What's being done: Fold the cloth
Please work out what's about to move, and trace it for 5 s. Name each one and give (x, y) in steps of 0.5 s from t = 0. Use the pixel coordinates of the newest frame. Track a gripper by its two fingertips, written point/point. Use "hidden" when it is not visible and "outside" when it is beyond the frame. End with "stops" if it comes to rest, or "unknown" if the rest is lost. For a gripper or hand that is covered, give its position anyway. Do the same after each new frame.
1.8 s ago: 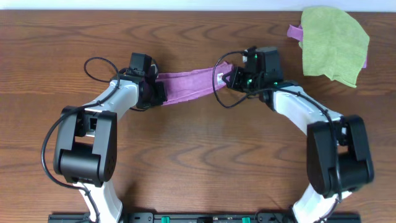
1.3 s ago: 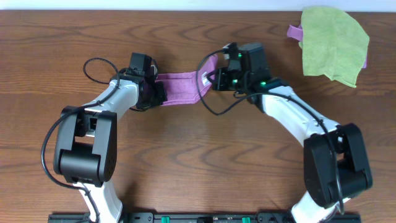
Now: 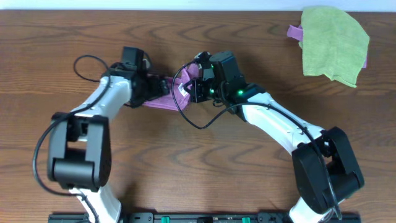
purple cloth: (170, 92) (166, 91) (163, 91) (160, 92) (156, 93) (155, 95) (151, 94) stops
robot's left gripper: (146, 98)/(168, 89) (131, 83)/(155, 73) (92, 82)/(114, 65) (79, 87)/(100, 68) (79, 87)/(100, 69) (79, 87)/(101, 69) (79, 88)/(101, 70) (80, 88)/(102, 71) (80, 88)/(102, 71) (90, 90)/(113, 76) (130, 93)/(156, 89)
robot's right gripper: (185, 87)/(185, 87) (184, 85)/(184, 85) (175, 92)/(175, 92) (161, 91)/(161, 91) (144, 94)/(144, 94) (142, 96)/(142, 96) (136, 92)/(136, 92) (128, 93)/(141, 87) (131, 84)/(152, 79) (152, 89)/(176, 82) (190, 71)/(219, 61)

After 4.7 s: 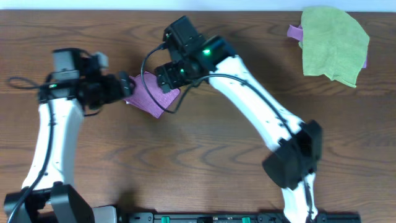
purple cloth: (150, 94) (150, 94) (150, 94) (150, 94) (150, 94) (150, 94) (150, 94) (151, 94) (152, 92) (148, 81) (144, 71)
robot's left gripper: (114, 94)/(138, 85) (125, 92)/(153, 90) (127, 118)/(155, 116) (124, 134)/(152, 134) (130, 128)/(156, 125) (127, 122)/(152, 117) (120, 107)/(143, 100) (125, 107)/(146, 99) (128, 97)/(148, 90) (141, 99)/(144, 98) (144, 84)/(144, 84)
robot's right gripper: (161, 83)/(186, 75) (215, 77)/(247, 65) (252, 132)/(286, 126) (272, 156)/(303, 154) (254, 133)/(284, 134) (255, 133)/(284, 133) (253, 136)/(282, 136) (252, 139)/(281, 139) stops

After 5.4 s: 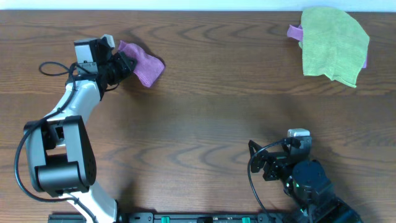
purple cloth: (142, 63) (109, 62) (112, 56) (110, 40) (109, 26) (115, 46) (113, 49) (112, 50) (110, 50) stops
robot's left gripper: (133, 61)/(134, 61) (94, 62)/(95, 61) (102, 57)/(102, 56) (105, 41)/(105, 41) (102, 19)/(103, 19) (110, 51)/(110, 51) (100, 60)/(101, 59) (93, 59)/(109, 44) (79, 47)/(97, 31) (94, 47)/(102, 41) (128, 42)/(129, 42)

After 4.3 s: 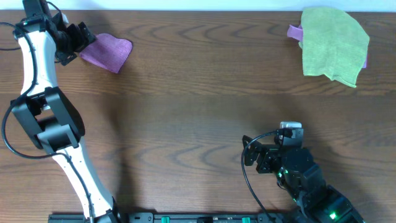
robot's left gripper: (78, 54)/(97, 38) (122, 40)/(122, 40) (116, 47)/(117, 47) (116, 50)/(116, 50) (120, 59)/(120, 59) (121, 51)/(122, 51) (125, 44)/(126, 44) (123, 50)/(124, 50) (99, 32)/(105, 30) (94, 41)/(99, 39) (80, 100)/(95, 95)
robot's right gripper: (245, 138)/(274, 138) (245, 137)/(274, 138) (247, 138)/(276, 139) (247, 139)/(277, 140) (245, 139)/(275, 140) (245, 139)/(275, 140) (245, 139)/(275, 140) (247, 138)/(277, 140) (246, 138)/(276, 139) (267, 131)/(302, 134) (296, 141)/(335, 146)

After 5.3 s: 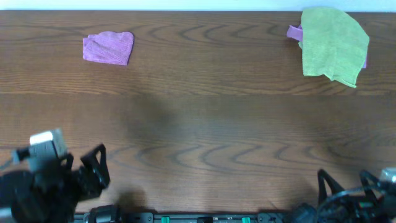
robot's left gripper: (74, 152)/(103, 145) (84, 197)/(115, 191) (93, 215)/(126, 213) (107, 210)/(137, 206) (105, 205)/(137, 201) (69, 176)/(106, 167) (56, 187)/(92, 169) stops
robot's right gripper: (320, 170)/(359, 171) (339, 219)/(380, 222) outside outside (291, 218)/(330, 215) (325, 182)/(368, 192) (322, 170)/(362, 184) (320, 172)/(360, 186) (320, 172)/(360, 186) (312, 161)/(348, 175) (299, 153)/(331, 166)

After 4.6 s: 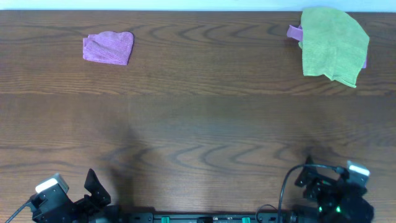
robot's left gripper: (57, 187)/(92, 170) (57, 187)/(92, 170) (57, 187)/(92, 170) (57, 187)/(92, 170) (57, 187)/(92, 170) (69, 158)/(100, 143) (74, 159)/(103, 144) (80, 165)/(108, 150) stops
robot's right gripper: (309, 156)/(343, 169) (297, 155)/(328, 167) stops

